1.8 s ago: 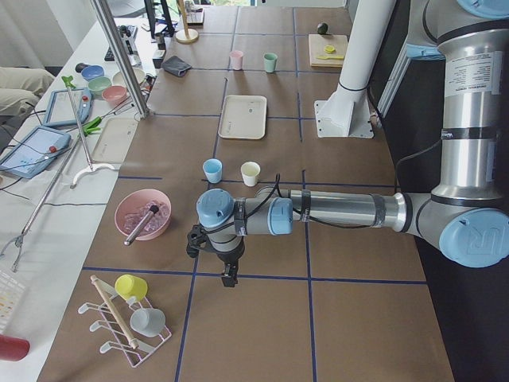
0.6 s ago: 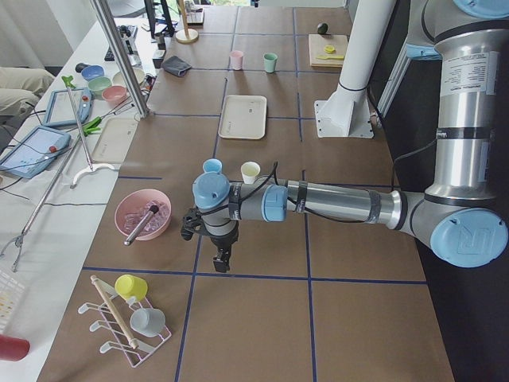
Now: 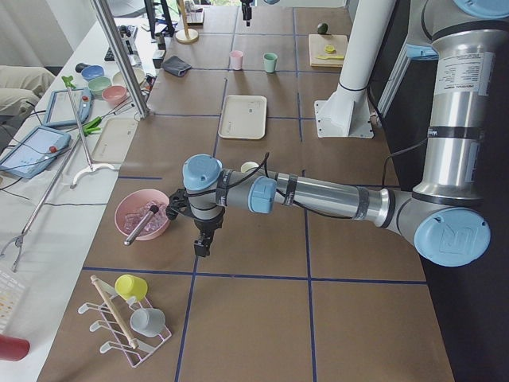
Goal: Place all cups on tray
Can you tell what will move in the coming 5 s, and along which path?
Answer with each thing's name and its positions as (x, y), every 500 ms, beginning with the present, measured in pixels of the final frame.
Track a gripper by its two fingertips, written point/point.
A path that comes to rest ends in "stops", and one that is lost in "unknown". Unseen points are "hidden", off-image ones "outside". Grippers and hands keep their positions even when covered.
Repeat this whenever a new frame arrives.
pink cup: (236, 60) (236, 60) (236, 60) (235, 61) (235, 62) (234, 71) (233, 82) (232, 91) (234, 94) stops
robot's left gripper: (208, 254)/(219, 229) (206, 253)/(217, 228) (206, 253)/(217, 228) (206, 253)/(217, 229) (206, 253)/(217, 229) (206, 253)/(217, 228) (206, 253)/(217, 228) (206, 253)/(217, 228) (206, 253)/(217, 228) (206, 252)/(217, 228) (206, 238)/(214, 214)
robot's right gripper: (250, 25)/(247, 19) (243, 43)/(241, 36) (238, 53)/(237, 45) (241, 60)/(239, 52) (238, 60)/(237, 58) (234, 65)/(234, 65) (236, 80)/(237, 80) (237, 90)/(237, 90) (238, 94)/(238, 93) (231, 86)/(235, 78) (229, 61)/(231, 54)

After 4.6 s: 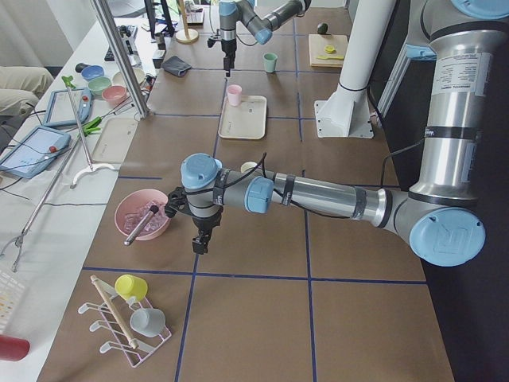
cream cup: (251, 174) (251, 174) (251, 174) (251, 174) (250, 174) (250, 174) (249, 155) (248, 136) (250, 125) stops
robot's left gripper: (205, 251)/(217, 227) (207, 234)/(214, 210) (218, 207)/(222, 186) (240, 189)/(241, 171) (251, 188)/(250, 171) (254, 189)/(253, 176) (251, 175)/(251, 175) (249, 142)/(249, 142) (254, 131)/(254, 130) (259, 130)/(257, 125) (261, 134)/(256, 120)
robot's right gripper: (230, 82)/(234, 74) (230, 56)/(231, 50) (240, 38)/(237, 31) (250, 29)/(245, 23) stops

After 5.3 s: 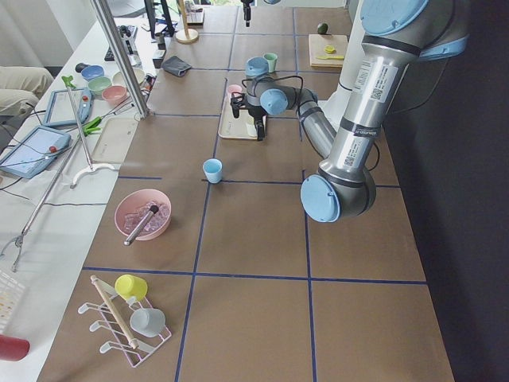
robot's right gripper: (249, 28)/(247, 22) (257, 38)/(257, 32) (266, 52)/(266, 45) (272, 56)/(271, 49) (274, 59)/(273, 53) (273, 62)/(273, 58) (270, 63)/(270, 63) (266, 75)/(267, 75) (263, 90)/(263, 90) (260, 94)/(262, 93) (255, 93)/(260, 87)

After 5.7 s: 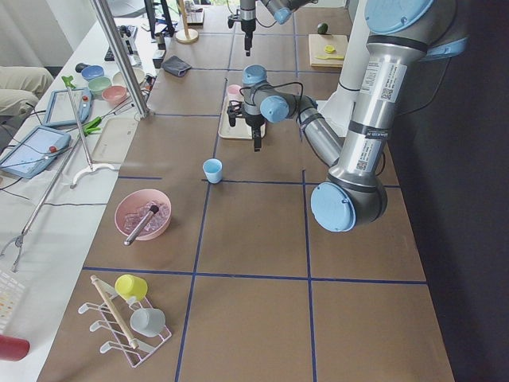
light blue cup: (212, 170) (212, 170) (212, 170) (212, 170) (212, 170) (212, 170) (212, 170) (212, 170) (212, 170) (211, 161) (211, 151)
robot's left gripper: (258, 149)/(256, 134) (242, 167)/(243, 151) (224, 184)/(227, 167) (217, 184)/(219, 166) (220, 178)/(218, 162) (217, 180)/(214, 167) (215, 185)/(212, 173) (216, 181)/(214, 175) (217, 181)/(216, 175) (216, 174)/(216, 173) (218, 151)/(218, 150)
robot's right gripper: (250, 61)/(252, 53) (251, 34)/(250, 26) (257, 17)/(253, 11) stops

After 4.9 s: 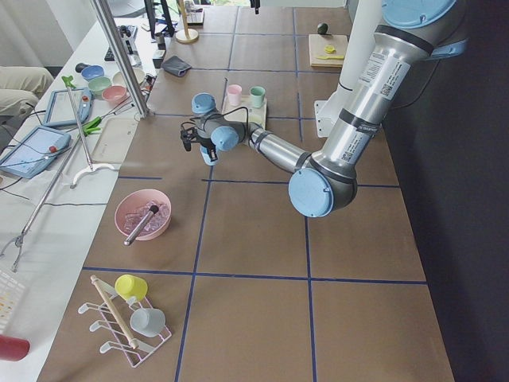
light blue cup: (209, 154) (218, 142) (226, 131) (233, 122) hidden hidden hidden (233, 122) stops
robot's left gripper: (215, 158)/(215, 157) (229, 134)/(228, 133) (237, 127)/(237, 127) (239, 131)/(236, 124) (236, 139)/(232, 125) (222, 175)/(226, 157) (213, 220)/(223, 198) (232, 255)/(238, 230) (237, 257)/(242, 231) stops
robot's right gripper: (259, 15)/(254, 9) (259, 15)/(254, 9) (259, 15)/(254, 9) (259, 15)/(254, 9) (258, 14)/(254, 7) (259, 7)/(258, 1) stops

